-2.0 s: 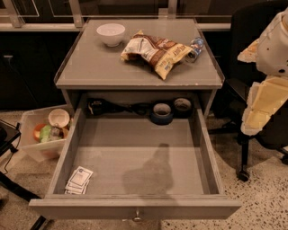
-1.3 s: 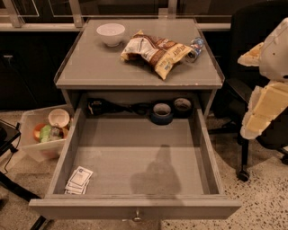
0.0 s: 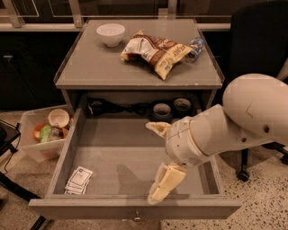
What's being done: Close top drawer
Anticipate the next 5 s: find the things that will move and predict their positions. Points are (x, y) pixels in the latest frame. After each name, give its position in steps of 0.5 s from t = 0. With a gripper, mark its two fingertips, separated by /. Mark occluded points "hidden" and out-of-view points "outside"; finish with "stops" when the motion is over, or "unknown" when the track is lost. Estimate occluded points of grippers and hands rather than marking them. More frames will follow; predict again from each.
gray top drawer: (137, 157) (137, 157) (137, 157) (137, 157) (137, 157) (137, 157) (137, 157) (137, 156) (137, 154) (137, 148) (137, 142)
robot gripper with yellow fingers: (146, 125)/(152, 202) (144, 126)/(148, 201) (138, 128)/(140, 201) (122, 132)/(118, 198) (111, 140)/(104, 203) (105, 148)/(97, 211) (103, 153)/(94, 215) (103, 152)/(93, 211) (104, 148)/(95, 204) (101, 158)/(95, 192) (100, 161)/(96, 178)

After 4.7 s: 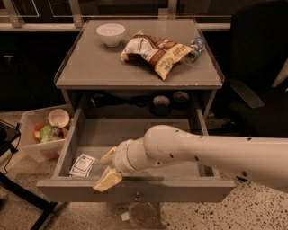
gray top drawer: (137, 147) (137, 139) (137, 135) (137, 134) stops
robot gripper with yellow fingers: (100, 162)/(95, 188) (100, 160)/(97, 173) (99, 158)/(96, 167) (98, 156)/(95, 164) (98, 155)/(95, 163) (97, 152)/(95, 160) (97, 145)/(96, 151) (98, 139)/(97, 144) (97, 139)/(95, 145) (90, 149)/(89, 155) (83, 160)/(82, 165)

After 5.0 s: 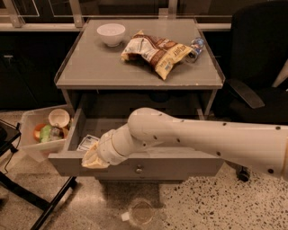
gray top drawer: (138, 132) (138, 131) (138, 128) (138, 128) (138, 125) (138, 118) (139, 115) (139, 115) (139, 113) (139, 111) (139, 105)
robot gripper with yellow fingers: (83, 160)/(82, 165) (84, 163)/(83, 168) (87, 162)/(86, 167) (89, 160)/(88, 166) (92, 153)/(93, 170) (98, 136)/(97, 175) (101, 131)/(97, 174) (103, 130)/(99, 166) (109, 128)/(106, 149) (115, 125)/(111, 139) (122, 118)/(112, 147)

